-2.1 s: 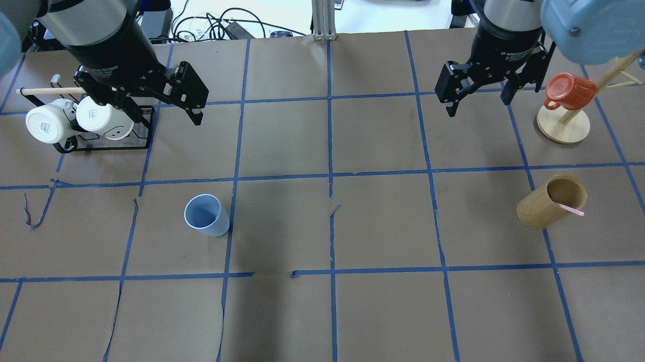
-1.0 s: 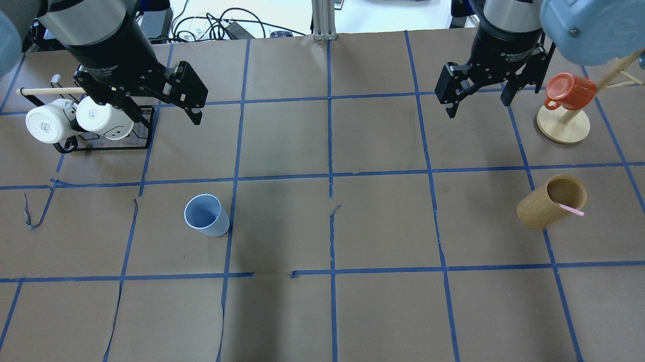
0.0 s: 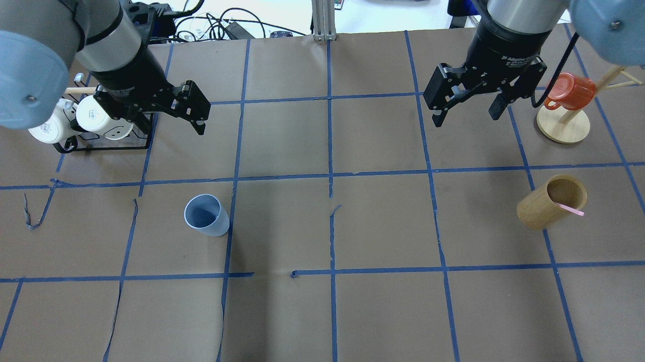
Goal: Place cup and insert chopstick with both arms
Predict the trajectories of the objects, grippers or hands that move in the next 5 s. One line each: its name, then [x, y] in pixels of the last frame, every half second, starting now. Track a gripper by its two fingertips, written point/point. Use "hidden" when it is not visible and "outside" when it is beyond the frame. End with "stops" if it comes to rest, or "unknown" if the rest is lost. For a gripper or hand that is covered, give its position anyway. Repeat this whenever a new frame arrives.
light blue cup: [207, 215] [207, 215] [207, 215] [215, 206] [238, 180] [292, 163] [324, 163] stops
pink chopstick: [565, 207] [565, 207] [565, 207] [565, 207] [565, 207] [565, 207] [565, 207] [565, 207] [565, 207] [568, 205] [579, 196]
robot's left gripper: [154, 138]/[202, 137] [182, 198]/[223, 198] [203, 215]/[231, 216] [221, 212]/[223, 212] [251, 177]/[253, 177] [314, 157]/[316, 157] [340, 164]/[342, 164] [332, 152]/[347, 151] [284, 110]/[327, 107] [217, 109]/[267, 105] [186, 138]/[237, 135]
robot's right gripper: [439, 123]/[491, 117] [440, 126]/[493, 122] [457, 134]/[511, 137] [508, 150]/[562, 163] [537, 177]/[589, 194] [550, 192]/[602, 205] [550, 203]/[591, 213] [562, 212]/[577, 216] [573, 218]/[581, 220] [581, 219]/[586, 221] [606, 207]/[612, 209]

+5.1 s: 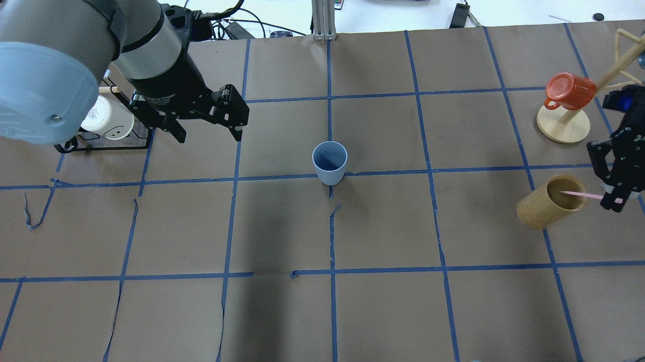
pink chopstick: [582, 194] [561, 171] [479, 154] [430, 141] [373, 133] [333, 138] [333, 167] stops
robot's left gripper: [179, 137]/[231, 133] [164, 131]/[216, 124] [164, 129]/[216, 123] [163, 128]/[215, 121] [166, 131]/[218, 123] [167, 136]/[218, 129] [164, 138]/[217, 131] [132, 127]/[193, 121] [127, 121]/[189, 115] stops
robot's right gripper: [613, 202]/[619, 204] [600, 179]/[606, 182] [485, 154]/[490, 158] [380, 112]/[383, 116] [329, 98]/[331, 102] [321, 104]/[323, 108] [319, 99]/[330, 124] [332, 98]/[362, 138] [377, 100]/[423, 123] [424, 89]/[475, 88] [435, 85]/[487, 79]

